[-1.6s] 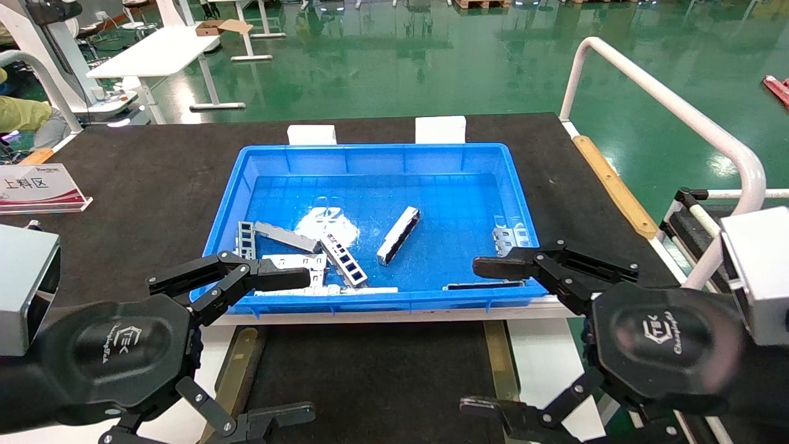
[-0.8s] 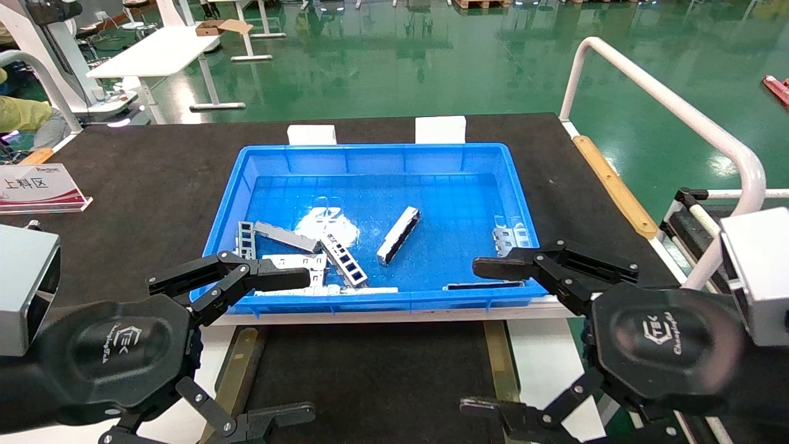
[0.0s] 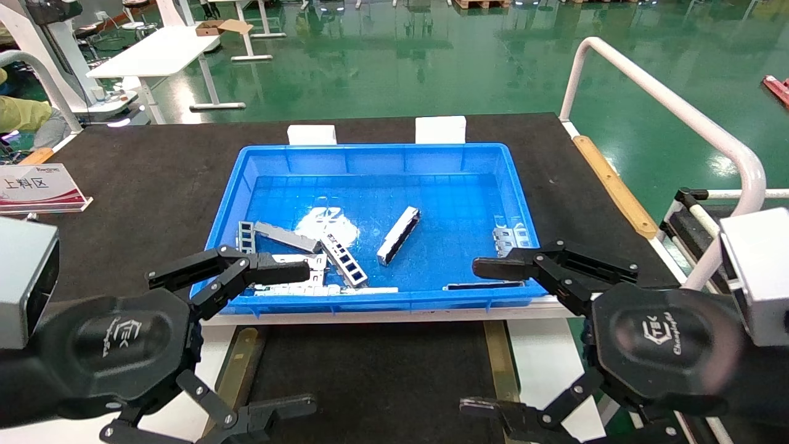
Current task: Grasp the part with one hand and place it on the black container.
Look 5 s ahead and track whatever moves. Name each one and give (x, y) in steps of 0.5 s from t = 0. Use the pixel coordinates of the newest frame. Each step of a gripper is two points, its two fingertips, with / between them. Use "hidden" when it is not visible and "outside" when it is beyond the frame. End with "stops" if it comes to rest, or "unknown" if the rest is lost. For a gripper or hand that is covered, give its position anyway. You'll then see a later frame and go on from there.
grey metal bracket part: (398, 236) (398, 236) (398, 236) (398, 236) (398, 236) (398, 236) (398, 236) (397, 234) (399, 213) (403, 235) (407, 257)
robot's left gripper: (268, 387)/(272, 275) (332, 331)/(319, 246) (407, 251)/(379, 198) (431, 214)/(399, 178) (416, 225)/(385, 195) (411, 235)/(380, 209) (405, 237)/(382, 219) (398, 232)/(388, 224) (402, 208)/(396, 204) (414, 170)/(407, 166) (409, 212)/(403, 207)
robot's right gripper: (479, 388)/(484, 281) (479, 388)/(484, 281) (479, 388)/(484, 281) (479, 388)/(484, 281) (479, 388)/(484, 281) (477, 385)/(483, 282) (468, 370)/(474, 292) (461, 344)/(463, 311) (460, 331)/(461, 323) stops

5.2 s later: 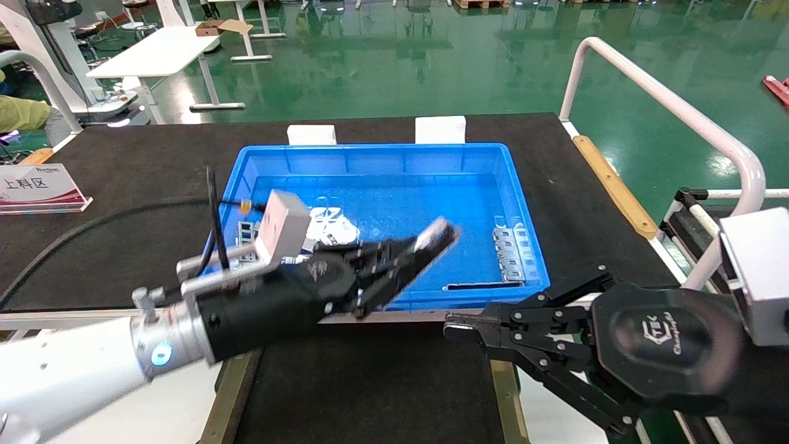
grey metal bracket part: (408, 265) (409, 327) (409, 390) (404, 408) (394, 397) (393, 389) (392, 382) stops
robot's left gripper: (405, 244)/(399, 238) (399, 340)/(393, 335) (404, 398)/(397, 395) (402, 390)/(395, 391) (389, 383)/(383, 384) (387, 380)/(381, 382) (385, 374)/(379, 375) (385, 378)/(379, 379) (384, 373)/(375, 375) (388, 363)/(366, 367) (399, 364)/(365, 362)
robot's right gripper: (460, 330)/(460, 324) (460, 330)/(460, 324) (460, 330)/(460, 324) (460, 330)/(460, 324) (460, 330)/(460, 324) (460, 330)/(460, 324) (460, 330)/(460, 324) (460, 330)/(460, 324) (460, 337)/(462, 318) (464, 359)/(469, 299) (474, 380)/(480, 285)

